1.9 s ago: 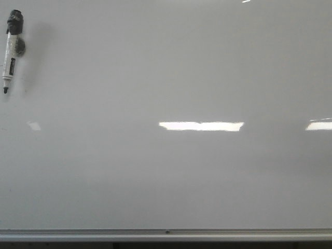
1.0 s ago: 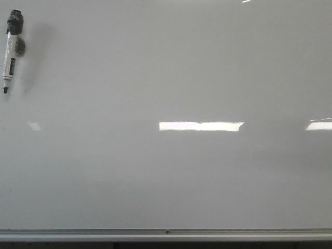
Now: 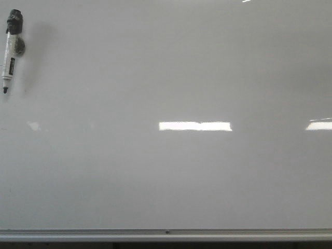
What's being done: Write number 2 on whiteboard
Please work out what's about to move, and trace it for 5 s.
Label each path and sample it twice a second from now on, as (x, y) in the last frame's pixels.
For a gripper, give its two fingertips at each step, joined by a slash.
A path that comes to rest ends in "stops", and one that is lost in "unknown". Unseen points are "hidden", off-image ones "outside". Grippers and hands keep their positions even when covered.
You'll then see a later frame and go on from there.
black-and-white whiteboard marker: (12, 49) (12, 49) (12, 49) (12, 49) (12, 49) (12, 49) (12, 49) (7, 48) (3, 19) (25, 12) (111, 21)
left gripper: outside outside outside outside (7, 52)/(4, 60) (17, 44)/(19, 64) (23, 49)/(19, 72) (24, 52)/(12, 75) outside (15, 45)/(13, 29) (82, 75)/(84, 53)

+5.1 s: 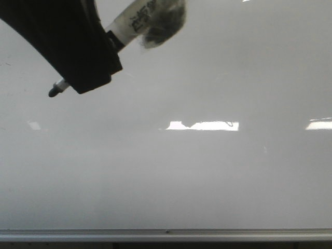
black-and-white whiteboard marker: (133, 24) (143, 28) (141, 27) (206, 20) (272, 13) (327, 10) (323, 19) (305, 30) (304, 51) (291, 65) (279, 56)
left gripper: (99, 83)/(102, 60) (108, 90)/(112, 65) (105, 90)/(110, 65) outside outside outside outside outside outside outside outside
right gripper: outside (236, 24)/(212, 15) (217, 14)/(197, 4) outside outside outside outside (321, 20)/(323, 37) (316, 31)/(318, 60) (309, 53)/(311, 83) (316, 50)/(314, 74)

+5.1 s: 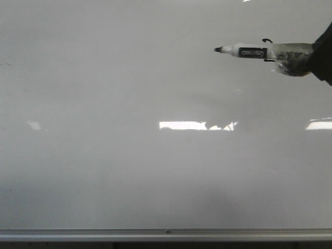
black-and-white whiteboard marker: (276, 53) (260, 57) (259, 58) (256, 62) (84, 11) hidden hidden hidden hidden hidden hidden
left gripper: outside (176, 48)/(191, 23) (236, 108)/(246, 85) (228, 99)/(238, 76) (73, 30)/(62, 25) outside outside (3, 64)/(0, 83) outside outside outside
right gripper: (317, 49)/(314, 72) (316, 39)/(325, 72) (316, 39)/(325, 72) (313, 40)/(327, 72) outside outside outside outside outside outside outside

